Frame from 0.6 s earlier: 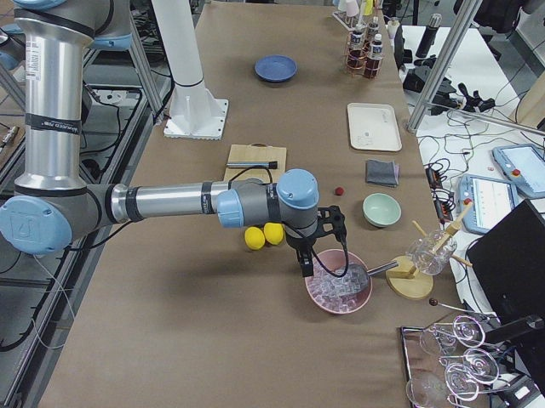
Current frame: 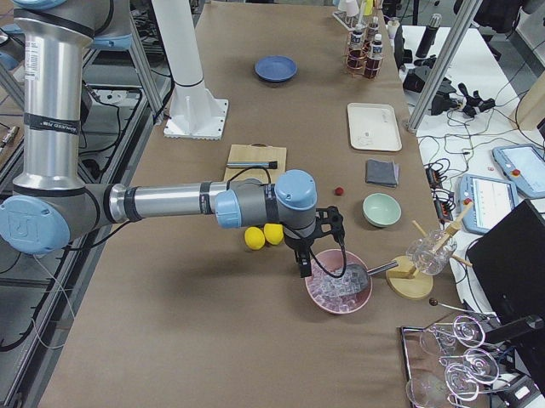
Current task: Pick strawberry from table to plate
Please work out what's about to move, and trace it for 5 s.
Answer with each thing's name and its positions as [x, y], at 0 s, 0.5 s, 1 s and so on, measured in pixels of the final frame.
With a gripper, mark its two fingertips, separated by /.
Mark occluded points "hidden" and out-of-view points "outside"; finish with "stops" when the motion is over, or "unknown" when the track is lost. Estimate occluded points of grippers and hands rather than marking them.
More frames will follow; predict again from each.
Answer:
blue plate: [276, 68] [276, 68] [276, 68] [276, 68] [276, 68] [276, 68] [280, 72] [285, 78] [291, 86] [294, 112] [294, 115]
left gripper (far arm): outside outside outside [296, 22]/[296, 20] [289, 38]/[289, 36] [282, 54]/[282, 51] [282, 63]/[282, 60] [285, 68]/[285, 66] [289, 75]/[289, 73] [291, 98]/[291, 97] [294, 97]/[294, 95]
right gripper (near arm): [306, 277]/[306, 273] [306, 276]/[306, 272] [307, 275]/[307, 271] [311, 271]/[310, 267] [317, 265]/[317, 261] [324, 258]/[323, 254] [334, 246]/[333, 242] [345, 230]/[344, 226] [355, 214]/[354, 211] [352, 202]/[351, 198] [349, 190]/[348, 187]

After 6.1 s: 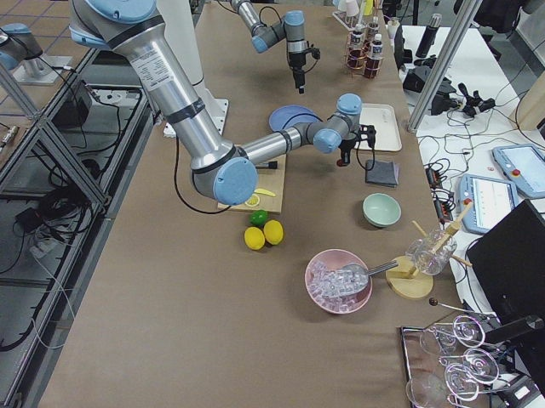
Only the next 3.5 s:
red strawberry: [341, 163] [322, 147] [304, 130] [294, 122] stops
left gripper (far arm): [301, 94]/[301, 91] [306, 82]/[306, 80] [310, 71]/[310, 69] [314, 53]/[314, 50] [318, 26]/[318, 24] outside outside outside
right gripper (near arm): [343, 166]/[342, 162] [324, 149]/[323, 146] [304, 133]/[304, 129] [302, 145]/[302, 142] [319, 191]/[318, 188] [332, 249]/[331, 245] [334, 271]/[333, 267] [335, 289]/[334, 285]

